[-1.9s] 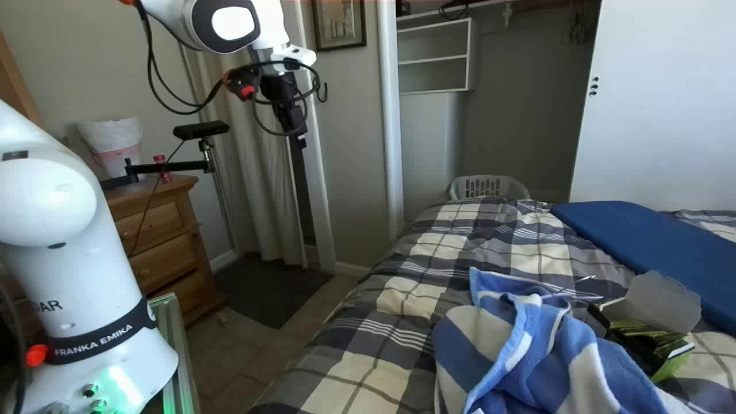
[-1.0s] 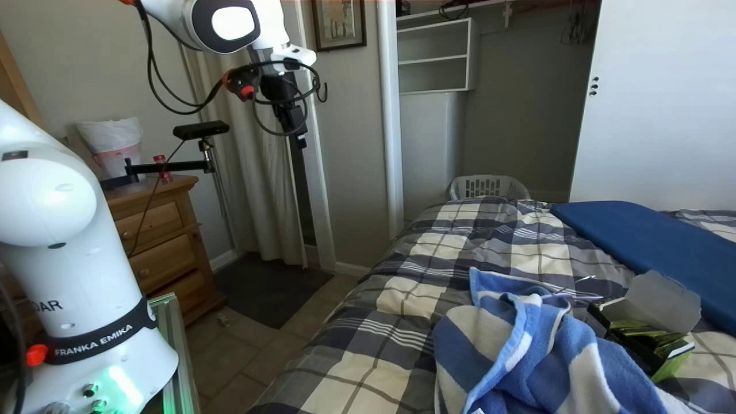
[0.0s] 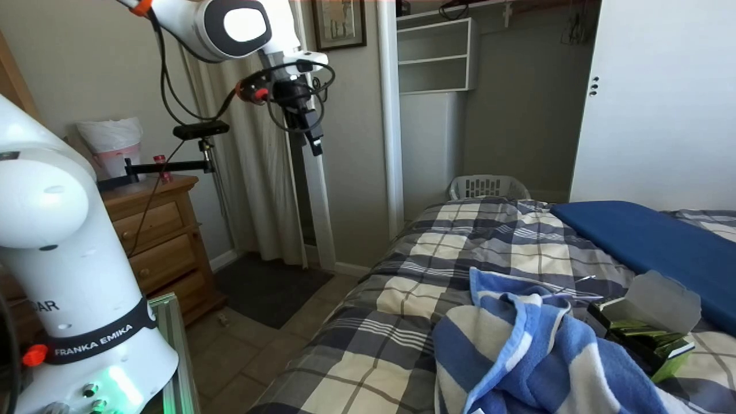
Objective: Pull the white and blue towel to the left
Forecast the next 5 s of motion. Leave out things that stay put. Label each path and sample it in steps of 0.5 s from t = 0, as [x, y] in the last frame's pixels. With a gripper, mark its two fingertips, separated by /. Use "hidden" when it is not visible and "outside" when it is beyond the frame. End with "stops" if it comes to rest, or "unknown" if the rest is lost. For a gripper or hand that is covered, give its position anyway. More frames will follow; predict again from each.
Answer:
gripper: [318, 154]/[304, 145] [356, 213]/[336, 205] [389, 243]/[361, 239] [389, 242]/[361, 238] [395, 248]/[365, 244] [433, 276]/[398, 276] [459, 294]/[426, 299] [458, 296]/[424, 300] [457, 293]/[421, 296] [480, 303]/[443, 307] [491, 316]/[457, 320]

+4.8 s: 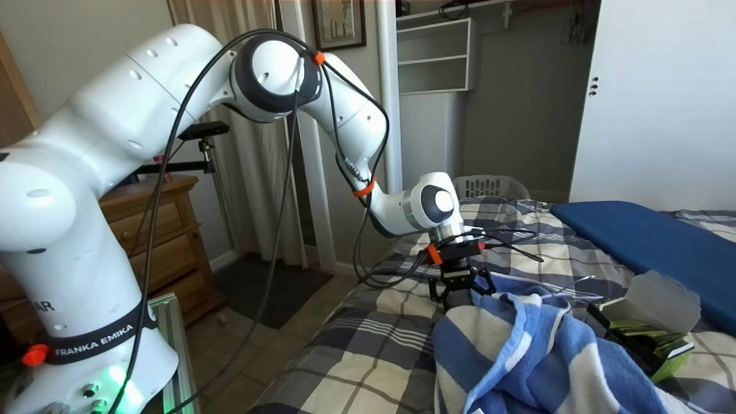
lavender clothes hanger: [545, 294] [545, 295] [546, 296] [546, 297] [541, 298] [536, 299] [531, 300] [531, 300] [531, 300] [531, 299] [525, 290]
gripper: [488, 312]/[452, 316] [491, 320]/[468, 323] [483, 316]/[480, 317] [479, 311]/[477, 311] [475, 300]/[474, 301] [475, 299]/[473, 300] [479, 286]/[461, 288] [489, 282]/[461, 286] [489, 288]/[475, 290] [483, 291]/[482, 291] [474, 264]/[472, 264]

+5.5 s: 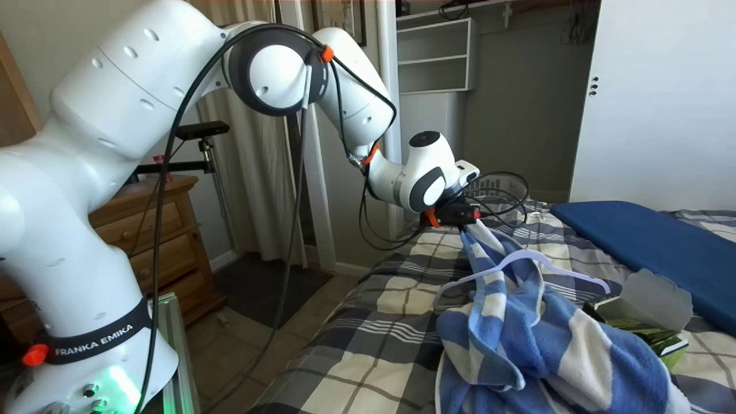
white and blue striped towel: [541, 342] [541, 339] [541, 338] [540, 335] [538, 317] [536, 306] [535, 304] [535, 304] [534, 305] [534, 299] [533, 288]
lavender clothes hanger: [522, 269] [521, 264] [520, 261] [518, 258] [514, 243] [526, 251] [532, 257] [530, 259] [529, 260] [531, 253] [534, 240]
gripper: [464, 230]/[463, 230] [459, 212]/[457, 212] [458, 209]/[457, 209] [460, 192]/[459, 192] [467, 153]/[465, 154] [495, 135]/[494, 135] [509, 130]/[507, 130] [483, 118]/[482, 119] [486, 121]/[485, 121] [485, 109]/[484, 109] [490, 90]/[489, 90]

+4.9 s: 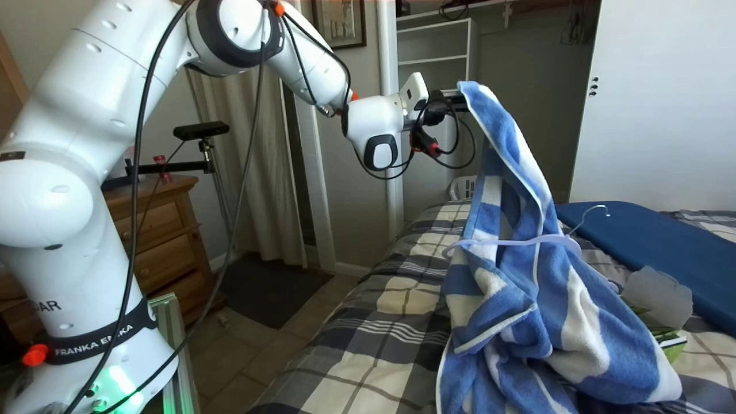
white and blue striped towel: [534, 292] [530, 274] [513, 245] [505, 257] [506, 281] [504, 276] [504, 280] [505, 293] [505, 297] [506, 300] [507, 304]
lavender clothes hanger: [536, 246] [528, 221] [509, 199] [490, 221] [491, 260] [495, 261] [495, 262] [492, 270] stops
green cardboard box: [644, 320] [638, 307] [623, 290] [622, 304] stops
gripper: [489, 96]/[488, 96] [485, 60]/[484, 60] [472, 20]/[471, 19] [475, 49]/[475, 49] [480, 100]/[479, 99] [483, 69]/[482, 69] [478, 86]/[477, 86] [462, 122]/[461, 121] [466, 138]/[458, 135] [480, 148]/[463, 140] [484, 162]/[465, 156]

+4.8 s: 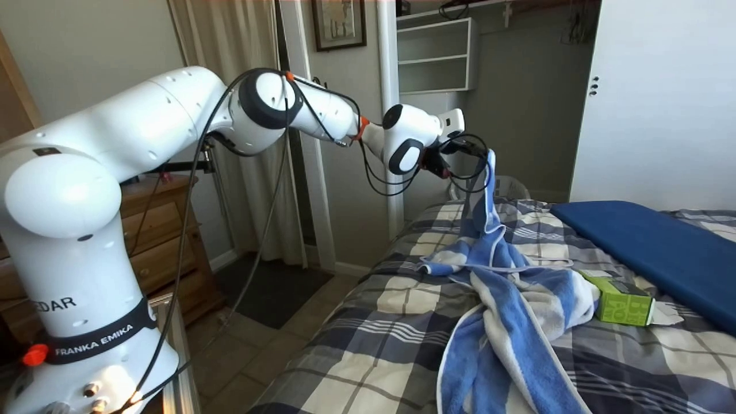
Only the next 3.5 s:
gripper: [488, 154]/[469, 147] [461, 174]/[443, 171] [449, 187]/[435, 185] [444, 163]/[437, 157] [484, 146]/[472, 141] [492, 164]/[477, 157] [468, 196]/[455, 186] [458, 198]/[445, 187]

